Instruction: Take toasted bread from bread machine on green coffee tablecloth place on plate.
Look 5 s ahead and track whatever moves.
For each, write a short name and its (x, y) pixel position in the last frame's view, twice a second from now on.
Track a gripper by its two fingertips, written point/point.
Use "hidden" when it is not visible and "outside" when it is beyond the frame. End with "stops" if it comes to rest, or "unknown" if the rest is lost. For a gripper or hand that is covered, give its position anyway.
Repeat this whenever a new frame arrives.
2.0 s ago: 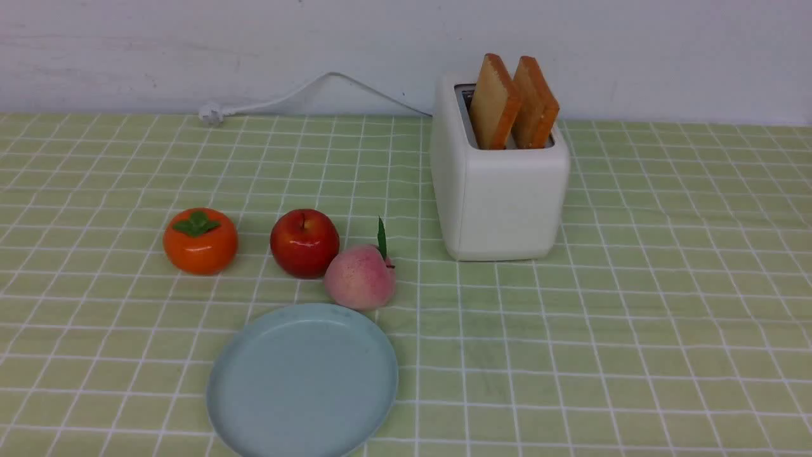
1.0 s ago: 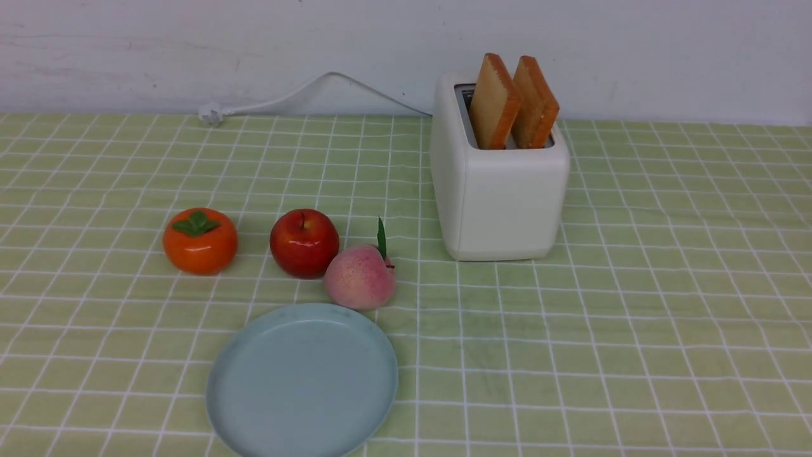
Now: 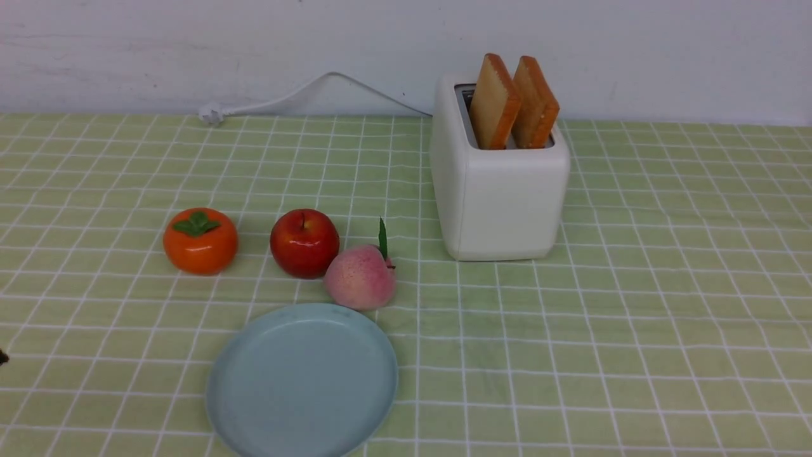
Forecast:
toasted bread slice: (495, 108) (495, 108) (495, 108) (495, 108) (495, 108) (494, 107) (494, 106) (490, 103) (485, 99) hidden (331, 341)
robot's left gripper: outside (99, 199)/(99, 199) (244, 88)/(244, 88) (467, 149)/(467, 149) (496, 115)/(525, 123) (487, 110)/(531, 121) (484, 98)/(526, 107) (487, 93)/(505, 96) outside outside (302, 302)/(314, 301)

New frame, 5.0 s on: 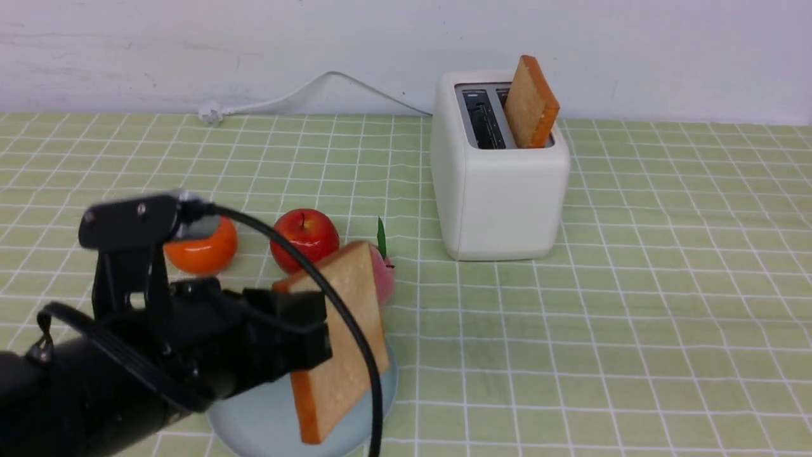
toasted bread slice: (331, 341) (324, 378) (345, 363) (327, 376) (296, 385) stops
toasted bread slice: (533, 108) (533, 108) (533, 108) (533, 108) (533, 108) (533, 108) (533, 108) (533, 108) (532, 108) (529, 107) (523, 72)
robot's left gripper: (302, 302)/(314, 301) (298, 343)/(310, 343) (315, 323)/(327, 322) (286, 335)/(303, 333) (204, 314)/(269, 307) (247, 228)/(285, 224) (148, 320)/(148, 320) (131, 318)/(131, 318) stops
robot's right gripper: outside outside/(795, 455) outside outside outside (703, 367)/(710, 363) (597, 170)/(604, 169) (539, 78)/(578, 75) (519, 98)/(556, 95) (526, 98)/(534, 96) outside

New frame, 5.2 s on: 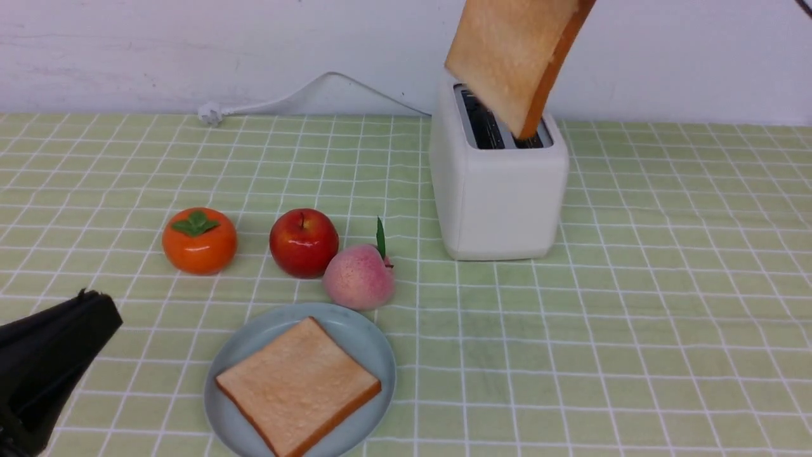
toasted bread slice: (520, 48) (298, 359) (242, 378) (275, 385) (301, 390) stops
robot's left gripper: (107, 307)/(109, 307) (103, 373)/(105, 373) (130, 421)/(132, 421) (129, 420)/(130, 420) (128, 420)/(130, 420) (127, 420)/(131, 420) (126, 420)/(132, 420) (126, 420)/(133, 421) (126, 420)/(134, 421) (125, 419)/(135, 421) (119, 413)/(130, 414)
robot's right gripper: outside (302, 286)/(310, 283) (249, 315)/(257, 314) (284, 333)/(301, 326) (408, 244)/(438, 234) (651, 351)/(653, 350) outside outside outside stops

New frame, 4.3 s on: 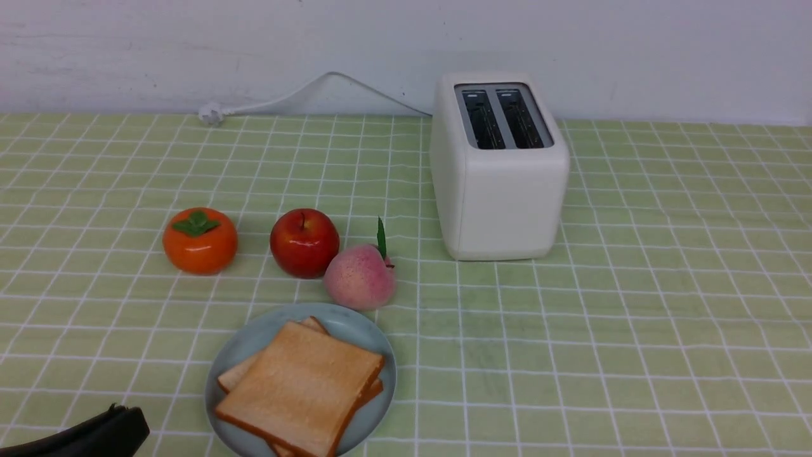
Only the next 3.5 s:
robot's left gripper: (125, 419)/(135, 421) (121, 418)/(132, 420) (167, 433)/(167, 433) (122, 402)/(122, 402) outside outside stops

